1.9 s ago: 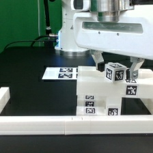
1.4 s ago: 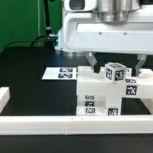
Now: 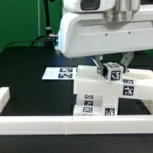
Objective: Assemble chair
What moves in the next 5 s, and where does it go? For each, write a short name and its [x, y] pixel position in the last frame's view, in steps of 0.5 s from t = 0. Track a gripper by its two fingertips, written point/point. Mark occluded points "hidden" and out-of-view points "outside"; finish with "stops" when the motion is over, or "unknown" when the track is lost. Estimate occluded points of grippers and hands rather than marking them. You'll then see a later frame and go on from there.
white tagged cube nut: [114, 72] [109, 72] stops
gripper: [105, 75]/[118, 73] [102, 74]/[116, 74] [101, 74]/[117, 75] [99, 47]/[130, 46] [100, 50]/[131, 50] [106, 50]/[134, 49] [107, 58]/[132, 58] [106, 62]/[131, 62] [106, 68]/[130, 69] [105, 72]/[128, 72] [103, 74]/[125, 73]

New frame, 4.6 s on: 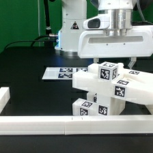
gripper: [103, 74]/[126, 73] [104, 75]/[125, 73] [105, 77]/[125, 75] [106, 81]/[125, 78] [111, 80]/[131, 76] [112, 81]/[132, 78] [111, 82]/[131, 79] [111, 83]/[131, 81] [109, 84]/[129, 82] [108, 85]/[128, 83] [108, 86]/[128, 84]

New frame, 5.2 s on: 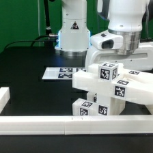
white tagged cube nut: hidden hidden hidden hidden [124, 47] [122, 47] [123, 52] [123, 56] [122, 58] [121, 60] [121, 61]
gripper: [108, 86]/[128, 84] [112, 86]/[123, 85] [114, 85]/[122, 84] [119, 59]/[128, 58] [121, 54]/[130, 52] [118, 52]/[129, 50] [117, 56]/[128, 54] [117, 61]/[127, 59] [116, 62]/[127, 60] [115, 65]/[125, 63] [115, 65]/[125, 63]

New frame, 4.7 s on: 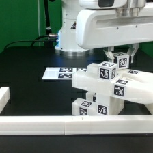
white tagged cube nut: [108, 71] [108, 71] [107, 71] [106, 71] [104, 71] [104, 70] [104, 70] [103, 70] [103, 70] [103, 70] [102, 69]
white tagged cube nut: [121, 61] [121, 61] [122, 61] [122, 61] [121, 61] [122, 61] [123, 62] stops
gripper: [115, 65]/[125, 63] [115, 65]/[125, 63] [115, 65]/[126, 64] [114, 64]/[126, 65] [116, 64]/[126, 65] [113, 63]/[132, 66] [109, 63]/[138, 65] [110, 65]/[138, 63] [111, 66]/[135, 63] [118, 65]/[128, 64] [117, 65]/[130, 65]

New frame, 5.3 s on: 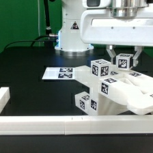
white tagged cube nut: [100, 68] [100, 67] [100, 67] [100, 67] [100, 67] [99, 67] [99, 67] [99, 66] stops
white tagged cube nut: [125, 62] [126, 62] [128, 62] [128, 62] [128, 62] [127, 63] [127, 63] [127, 63] [129, 63] stops
white chair assembly: [113, 90] [115, 89] [115, 89] [115, 89] [115, 89] [115, 89] [115, 89] [116, 89] stops
gripper: [118, 65]/[130, 65] [120, 64]/[131, 66] [113, 63]/[142, 65] [112, 65]/[141, 64] [113, 66]/[137, 63] [120, 65]/[130, 64] [120, 65]/[132, 65] [122, 64]/[133, 66] [121, 63]/[138, 67] [115, 64]/[143, 67] [116, 64]/[144, 63]

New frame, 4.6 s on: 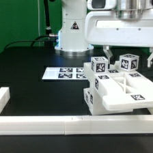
gripper: [115, 64]/[144, 66] [116, 64]/[144, 62] [117, 65]/[139, 62] [123, 64]/[134, 63] [124, 64]/[137, 64] [125, 63]/[137, 65] [120, 62]/[144, 65] [117, 64]/[146, 64] [119, 65]/[144, 62] [122, 65]/[137, 62] [124, 64]/[135, 63]

